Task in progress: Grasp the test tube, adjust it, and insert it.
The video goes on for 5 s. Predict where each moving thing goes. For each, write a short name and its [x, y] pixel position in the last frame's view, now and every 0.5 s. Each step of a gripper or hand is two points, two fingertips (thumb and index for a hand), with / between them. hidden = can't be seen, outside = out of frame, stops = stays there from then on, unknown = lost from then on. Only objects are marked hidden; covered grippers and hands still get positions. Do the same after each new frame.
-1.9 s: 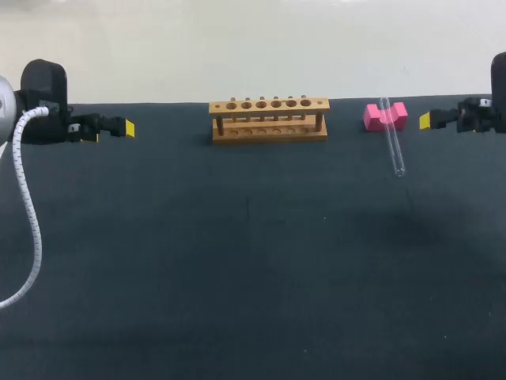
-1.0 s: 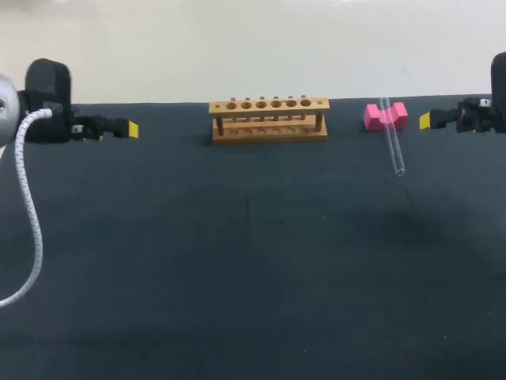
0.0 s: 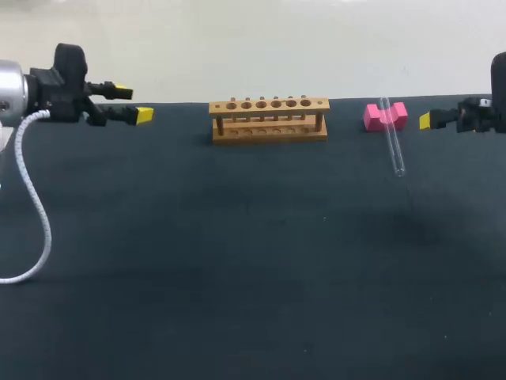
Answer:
robot's left gripper: [131, 96]/[150, 116] [156, 96]/[167, 121] [166, 95]/[175, 121] stops
robot's right gripper: [423, 127]/[458, 129] [423, 127]/[458, 129] [423, 127]/[458, 129] [423, 126]/[458, 129] [405, 122]/[443, 118] [397, 124]/[437, 123] [384, 120]/[425, 120] [367, 129]/[408, 127] [372, 132]/[413, 130] [372, 135]/[413, 133] [373, 136]/[414, 135]

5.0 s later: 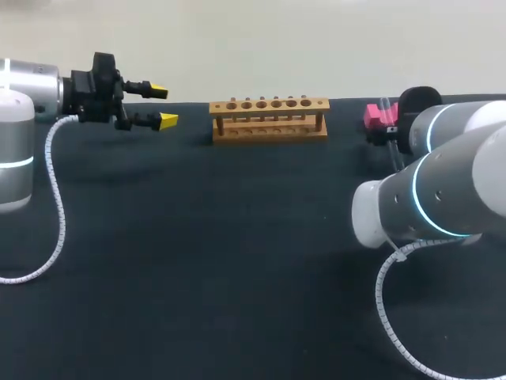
clear glass test tube: [392, 136] [392, 136] [392, 136] [393, 136] [395, 130] [393, 118] [392, 113] [379, 110] [346, 112] [321, 115] [305, 118]
robot's right gripper: [373, 136]/[414, 135] [376, 137]/[407, 135] [382, 138]/[399, 138] [385, 138]/[394, 138] [388, 132]/[397, 133] [381, 116]/[391, 117] [381, 112]/[391, 113] [374, 108]/[385, 109] [336, 111]/[346, 112] [299, 115]/[309, 116] [285, 116]/[295, 117]

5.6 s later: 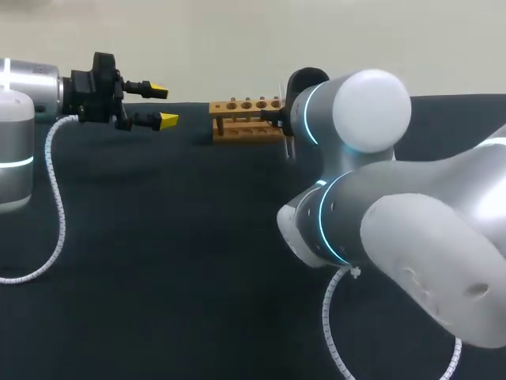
clear glass test tube: [287, 122] [285, 125] [284, 127] [283, 127] [285, 116] [294, 104] [299, 102] [301, 103] [301, 105] stops
robot's right gripper: [279, 123]/[289, 125] [277, 129]/[286, 130] [275, 133]/[284, 134] [274, 135]/[283, 136] [277, 125]/[286, 127] [286, 112]/[296, 113] [294, 108]/[304, 109] stops

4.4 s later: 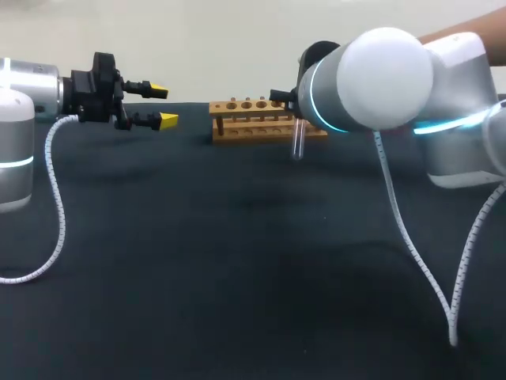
clear glass test tube: [301, 106] [302, 107] [302, 108] [303, 109] [299, 110] [295, 111] [292, 112] [291, 117] [291, 122] [289, 123] [290, 118]
robot's right gripper: [295, 108]/[305, 109] [294, 108]/[305, 110] [295, 108]/[306, 110] [295, 110]/[306, 111] [288, 117]/[298, 118] [285, 121]/[295, 121] [285, 124]/[294, 124] [284, 129]/[293, 130] [284, 134]/[293, 135] [282, 136]/[292, 137] [282, 131]/[292, 132]

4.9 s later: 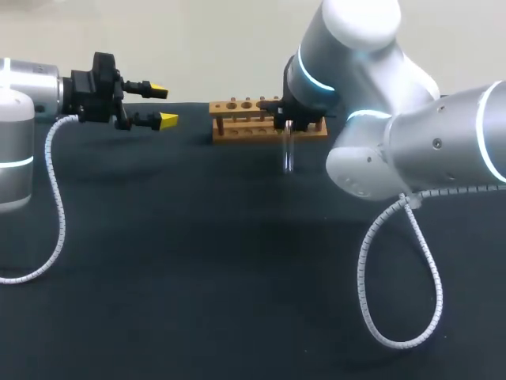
clear glass test tube: [289, 119] [291, 117] [293, 114] [299, 113] [301, 115] [301, 120] [301, 123] [302, 120] [301, 121] [301, 121] [296, 117]
human hand: outside outside outside outside [379, 74]/[346, 42] [360, 80]/[323, 35] [359, 85]/[320, 43] [349, 98]/[302, 66] outside outside outside
robot's right gripper: [282, 132]/[292, 133] [283, 128]/[294, 129] [287, 122]/[297, 124] [294, 118]/[305, 120] [296, 117]/[308, 118] [297, 117]/[308, 119] [297, 118]/[308, 120] [297, 119]/[308, 120] [297, 119]/[308, 121] [298, 124]/[309, 125] [290, 120]/[300, 120]

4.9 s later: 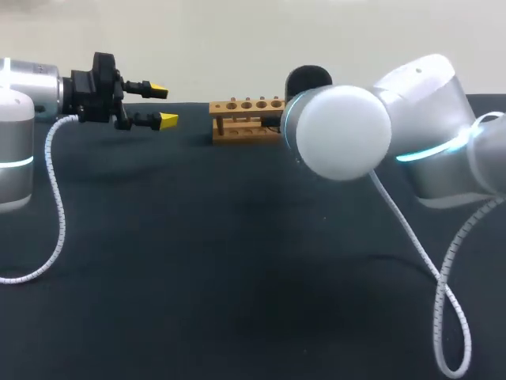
robot's right gripper: [292, 121]/[303, 121] [287, 122]/[297, 122] [287, 124]/[297, 123] [288, 129]/[298, 129] [290, 135]/[299, 135] [288, 132]/[298, 133] [291, 126]/[301, 127] [293, 118]/[304, 119] [293, 119]/[304, 120] [293, 119]/[304, 120] [293, 108]/[304, 109]

